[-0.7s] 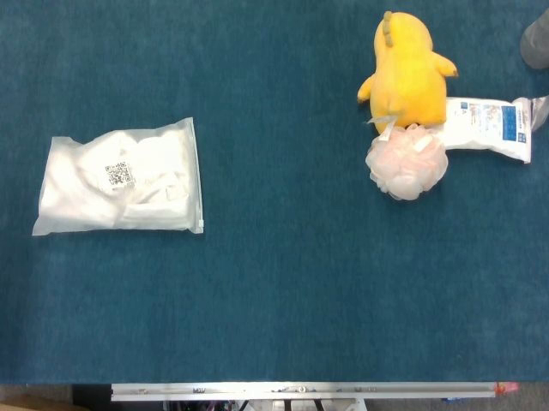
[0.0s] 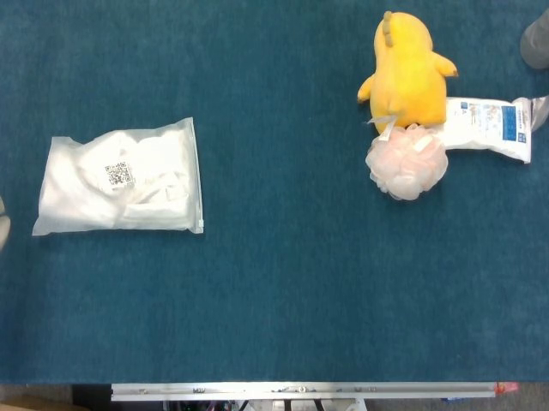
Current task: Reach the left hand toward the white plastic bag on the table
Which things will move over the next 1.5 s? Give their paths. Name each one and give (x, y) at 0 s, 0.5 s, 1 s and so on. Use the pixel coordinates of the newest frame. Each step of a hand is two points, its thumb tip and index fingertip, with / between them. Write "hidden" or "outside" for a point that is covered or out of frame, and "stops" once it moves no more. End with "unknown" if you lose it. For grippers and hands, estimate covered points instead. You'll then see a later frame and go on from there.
left hand: (6, 218)/(2, 213) (19, 219)/(16, 216) (98, 237)/(94, 234) (190, 259)/(185, 256)

